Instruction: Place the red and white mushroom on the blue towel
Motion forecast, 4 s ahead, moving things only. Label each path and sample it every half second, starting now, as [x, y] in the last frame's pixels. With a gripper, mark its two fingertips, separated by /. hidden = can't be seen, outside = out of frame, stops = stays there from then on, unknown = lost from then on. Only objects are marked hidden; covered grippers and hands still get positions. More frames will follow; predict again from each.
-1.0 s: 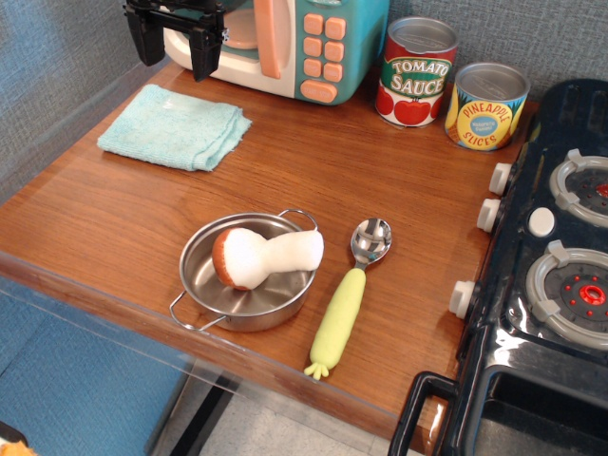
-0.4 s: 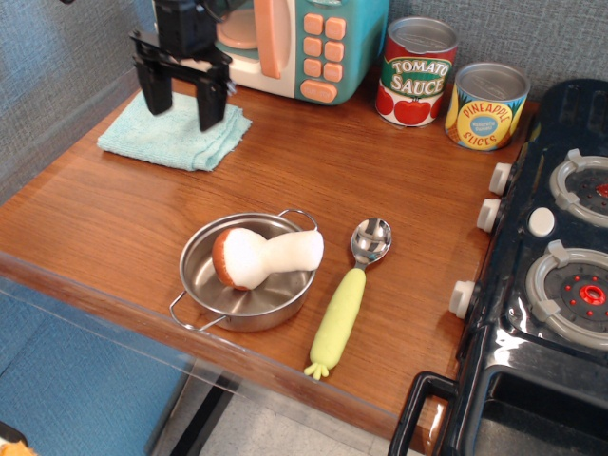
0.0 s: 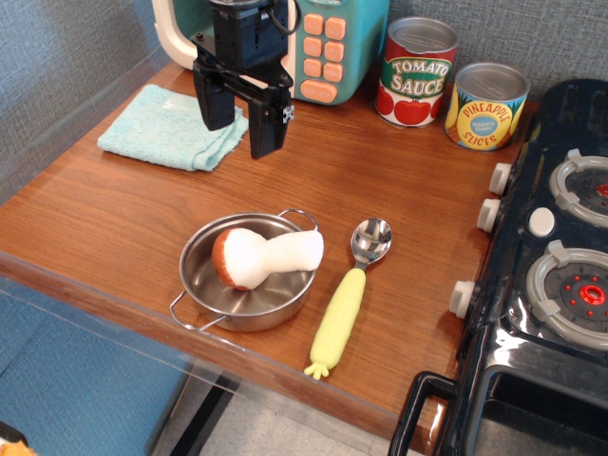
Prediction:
red and white mushroom: [262, 256] [262, 256] [262, 256] [263, 258] [267, 263] [252, 152] [213, 97] [179, 88] [162, 107]
black robot gripper: [218, 127]/[266, 155] [279, 172]/[321, 221] [288, 210]/[325, 261] [289, 238]/[325, 282] [296, 253]/[314, 275] [279, 131]/[299, 148] [234, 79]/[254, 87] [198, 71]/[220, 78] [169, 83]/[210, 93]

